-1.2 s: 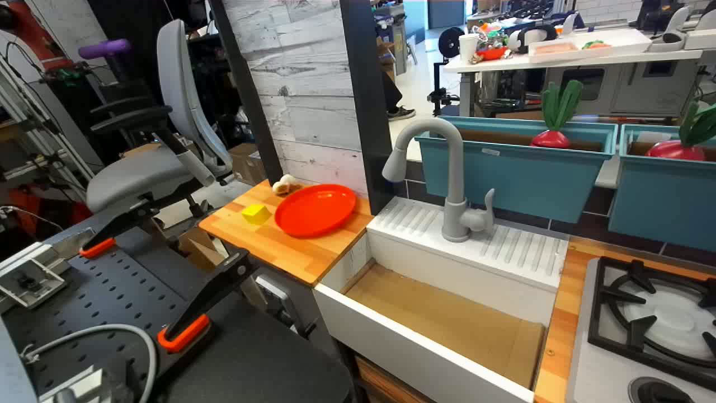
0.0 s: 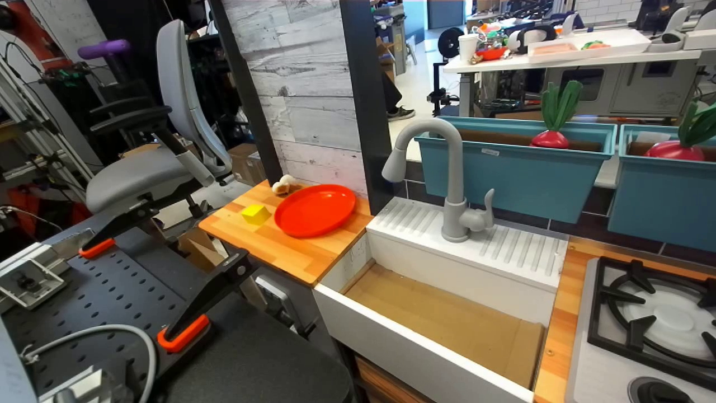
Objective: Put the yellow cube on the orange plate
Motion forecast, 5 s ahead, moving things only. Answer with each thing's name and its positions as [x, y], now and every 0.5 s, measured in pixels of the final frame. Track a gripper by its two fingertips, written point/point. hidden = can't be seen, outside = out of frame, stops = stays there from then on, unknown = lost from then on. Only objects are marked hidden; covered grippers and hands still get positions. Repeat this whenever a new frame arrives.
gripper: outside [147, 37]/[127, 53] [167, 85]/[146, 95] [189, 109]/[173, 116] [219, 168]/[208, 170] [238, 188]/[226, 189] [250, 191]/[235, 190] [252, 191]/[237, 191] [253, 198]/[238, 195] [253, 214]/[238, 207] [261, 213]/[246, 207]

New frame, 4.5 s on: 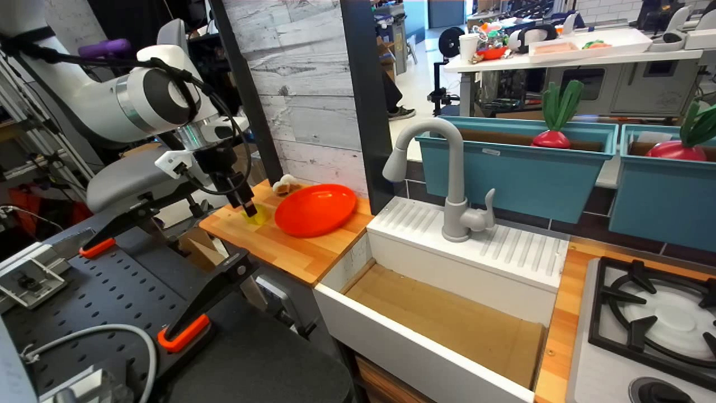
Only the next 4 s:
yellow cube: [256, 214] [256, 214] [257, 211] [258, 204] [266, 198] [291, 199] [303, 206] [307, 212] [310, 216]
gripper: [253, 213]/[238, 206] [261, 213]/[245, 207] [262, 219]/[252, 215] [259, 216]/[252, 214] [270, 199]/[263, 197] [293, 205]/[287, 201] [305, 211]/[299, 206] [311, 216]/[303, 209] [308, 207]/[297, 197]

